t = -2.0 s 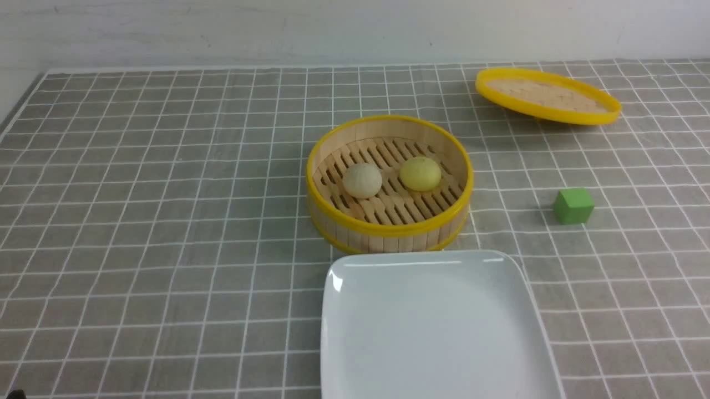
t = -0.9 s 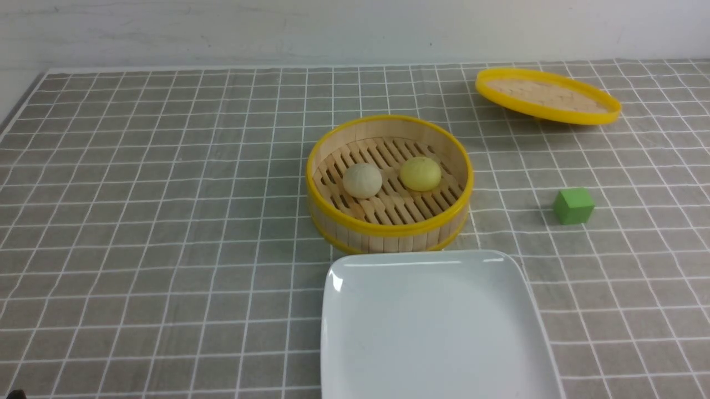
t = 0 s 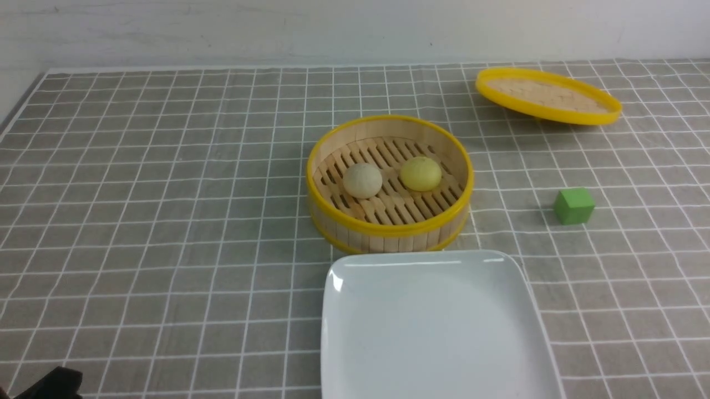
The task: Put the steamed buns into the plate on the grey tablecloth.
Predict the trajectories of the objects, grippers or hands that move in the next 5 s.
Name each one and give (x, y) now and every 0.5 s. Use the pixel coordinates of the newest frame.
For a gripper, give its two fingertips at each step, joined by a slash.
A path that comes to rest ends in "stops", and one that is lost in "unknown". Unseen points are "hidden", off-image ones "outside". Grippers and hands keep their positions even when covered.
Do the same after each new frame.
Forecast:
yellow steamed bun: (420, 173) (420, 173) (420, 173) (420, 173) (418, 175) (473, 94) (501, 282) (509, 316) stops
robot's left gripper: (67, 398)/(67, 377) (58, 361)/(58, 361) (99, 392)/(104, 389) (93, 390)/(109, 380) (91, 390)/(110, 378) (87, 389)/(109, 376) (78, 368)/(102, 355) (75, 290)/(102, 277) (296, 185)/(324, 178) (350, 164)/(379, 161) (351, 175)/(357, 175)
robot's right gripper: outside outside (545, 237)/(557, 236) (429, 150)/(448, 145) (411, 163)/(418, 161) (474, 79)/(476, 79) (492, 302)/(510, 298) (539, 266)/(560, 255) (697, 316)/(697, 316) (676, 327)/(676, 326) (673, 324)/(674, 323)

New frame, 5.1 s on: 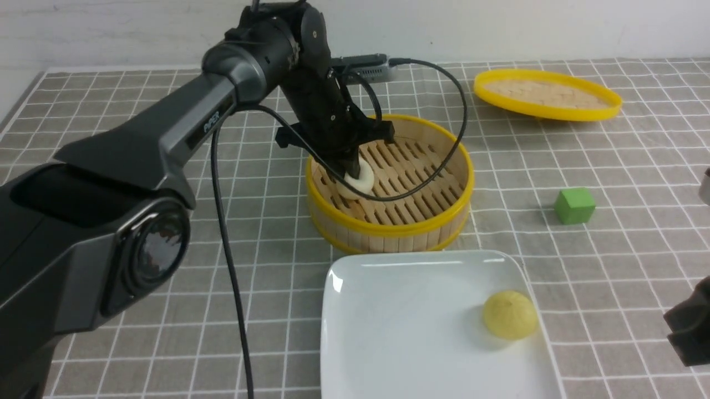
white steamed bun: (357, 176) (342, 40) (416, 283) (427, 323) (434, 327) stops
robot's left gripper: (352, 174)/(354, 174) (335, 27)/(337, 27) (410, 268)/(413, 269) (423, 314)/(429, 315) (416, 288)/(461, 298) (407, 196)/(461, 208) (417, 203)/(422, 204) (417, 200)/(418, 200) (414, 200)/(414, 201) (287, 123)/(287, 123) (218, 256)/(220, 257)
robot's right gripper: (673, 324)/(675, 323) (671, 322)/(673, 321) (681, 337)/(684, 336) outside outside outside outside outside outside outside outside

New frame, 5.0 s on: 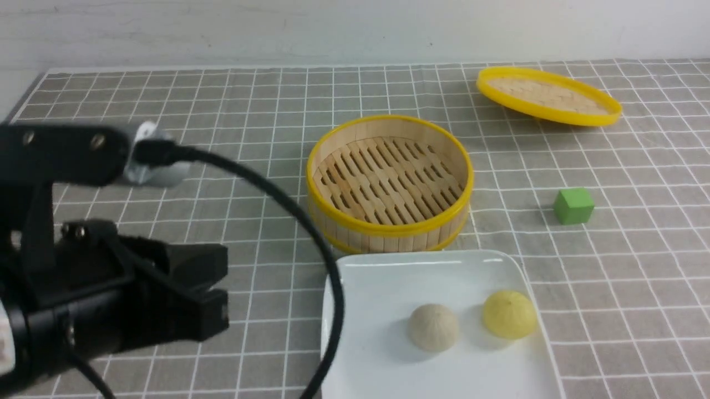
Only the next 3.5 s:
robot's left gripper: (218, 256)/(220, 257) (213, 276)/(215, 277) (164, 302)/(168, 303) (34, 378)/(41, 378) outside outside outside outside

